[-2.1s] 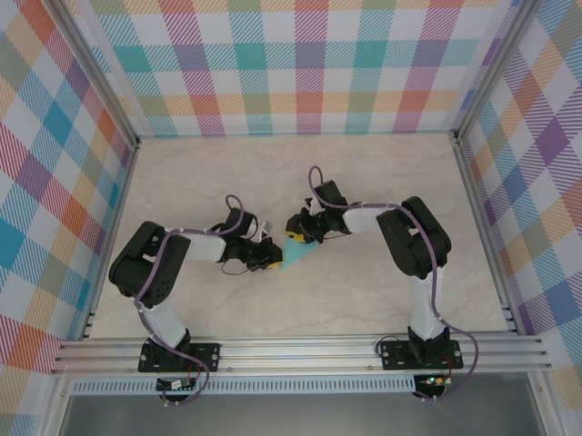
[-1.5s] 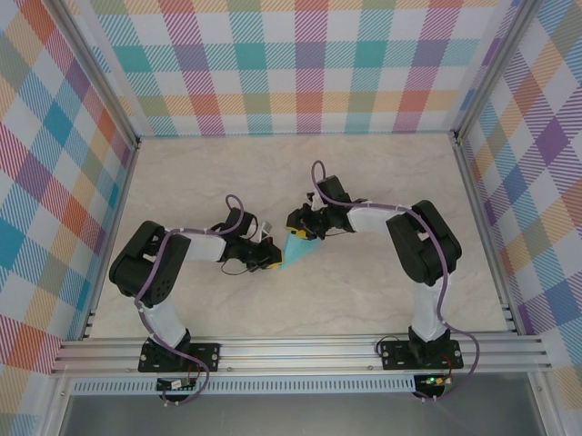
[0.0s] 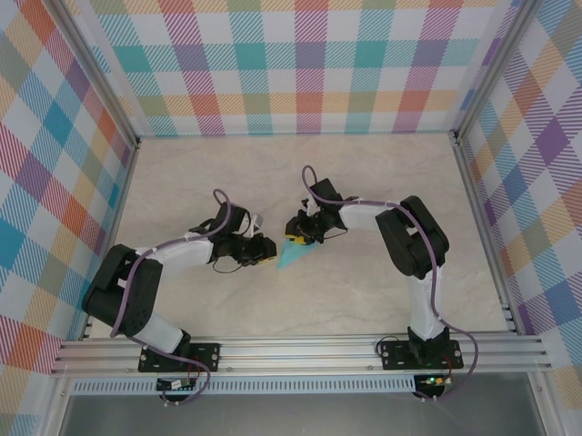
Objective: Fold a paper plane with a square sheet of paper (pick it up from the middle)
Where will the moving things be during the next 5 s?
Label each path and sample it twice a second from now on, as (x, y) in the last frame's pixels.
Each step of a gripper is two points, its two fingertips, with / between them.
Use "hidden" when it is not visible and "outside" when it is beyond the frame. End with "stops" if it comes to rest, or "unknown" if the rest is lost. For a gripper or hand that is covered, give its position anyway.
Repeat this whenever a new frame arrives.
robot's left gripper: (273, 256)/(277, 254) (282, 247)/(285, 246) (289, 250)/(292, 249) (290, 258)/(293, 257) (285, 263)/(288, 262) (287, 262)/(291, 261) (282, 266)/(285, 265) (278, 267)/(280, 267) (269, 271)/(271, 271) (288, 251)/(291, 250) (281, 259)/(284, 258)

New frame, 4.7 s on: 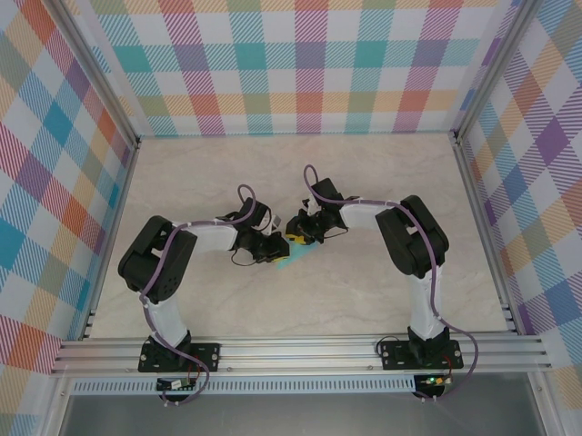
robot's left gripper: (287, 256)/(289, 255) (278, 261)/(280, 261) (285, 255)/(288, 254) (280, 264)/(283, 263) (275, 268)/(278, 268) (286, 247)/(289, 246) (287, 252)/(287, 252) stops
robot's right gripper: (286, 237)/(291, 240) (286, 237)/(291, 240) (286, 237)/(291, 240) (286, 237)/(291, 240) (286, 237)/(291, 240) (285, 236)/(290, 240) (285, 234)/(291, 239) (293, 228)/(297, 230) (289, 240)/(292, 241) (300, 228)/(303, 230) (311, 216)/(314, 219)

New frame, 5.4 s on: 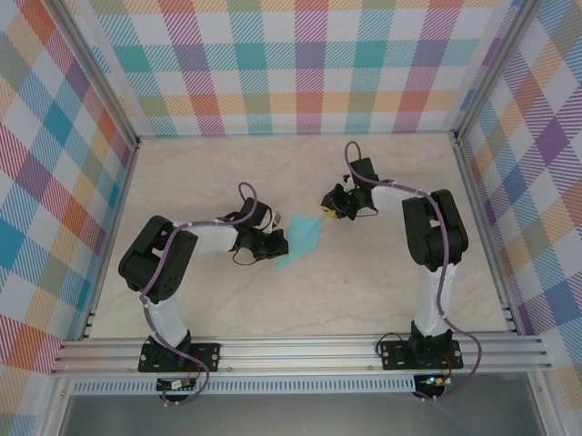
robot's left gripper: (287, 253)/(287, 253) (287, 253)/(287, 253) (287, 253)/(287, 253) (287, 253)/(287, 253) (287, 253)/(287, 253) (287, 252)/(287, 252) (297, 241)/(297, 241) (289, 255)/(289, 255) (275, 271)/(276, 271) (285, 251)/(286, 251) (286, 255)/(286, 255)
robot's right gripper: (321, 207)/(324, 210) (297, 232)/(298, 232) (309, 226)/(310, 226) (319, 218)/(321, 219) (301, 225)/(303, 226) (300, 234)/(302, 235) stops

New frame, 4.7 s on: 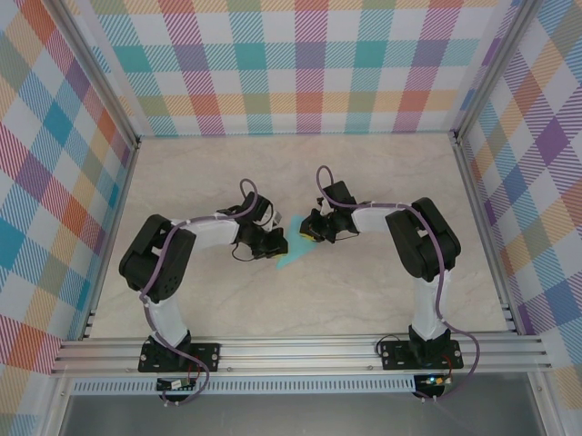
robot's right gripper: (299, 234)/(301, 235) (289, 240)/(291, 241) (299, 235)/(302, 237) (312, 226)/(319, 230) (312, 239)/(319, 245) (309, 240)/(316, 247) (304, 237)/(311, 244) (309, 237)/(317, 244) (307, 240)/(314, 247) (299, 232)/(307, 238) (296, 233)/(299, 236)

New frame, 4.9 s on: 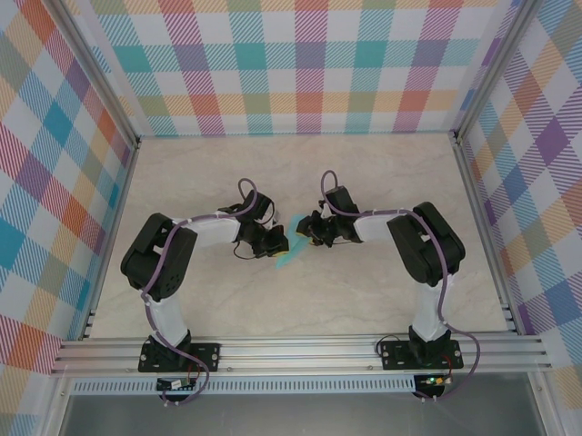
light blue folded paper: (296, 237) (301, 233) (341, 238) (327, 256) (306, 261) stops
robot's left gripper: (287, 251)/(287, 251) (280, 241)/(283, 239) (247, 243)/(253, 241) (234, 245)/(241, 242) (240, 254)/(248, 251) (251, 258)/(260, 254) (264, 259)/(273, 255) (274, 259)/(283, 255) (274, 261)/(283, 256) (276, 261)/(285, 256) (283, 266)/(293, 261)
robot's right gripper: (296, 233)/(300, 236) (302, 228)/(302, 229) (337, 220)/(338, 220) (318, 246)/(320, 245) (283, 257)/(301, 254) (297, 241)/(303, 243) (302, 250)/(306, 252) (311, 253)/(315, 256) (311, 254)/(313, 256) (309, 269)/(311, 270) (313, 272)/(315, 273)

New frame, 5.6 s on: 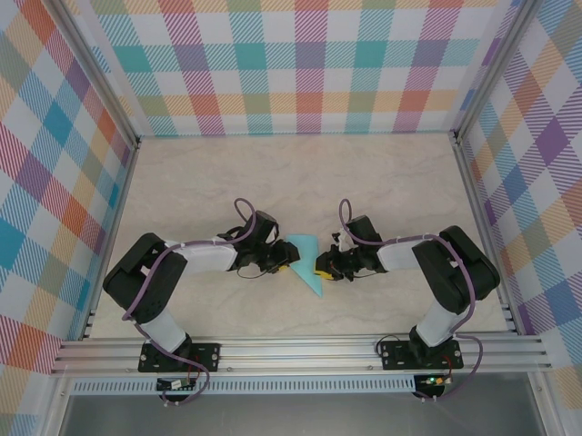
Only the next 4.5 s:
robot's left gripper: (291, 264)/(299, 260) (298, 257)/(299, 257) (297, 257)/(297, 257) (298, 256)/(298, 256) (298, 256)/(298, 255) (298, 255)/(298, 255) (297, 256)/(298, 255) (290, 255)/(297, 251) (267, 244)/(280, 236) (265, 252)/(278, 243)
robot's right gripper: (313, 271)/(315, 273) (315, 267)/(319, 270) (321, 257)/(337, 259) (310, 286)/(324, 277) (304, 287)/(317, 277) (303, 281)/(311, 274) (306, 277)/(309, 275) (305, 275)/(306, 275) (301, 277)/(301, 277) (302, 277)/(302, 277)

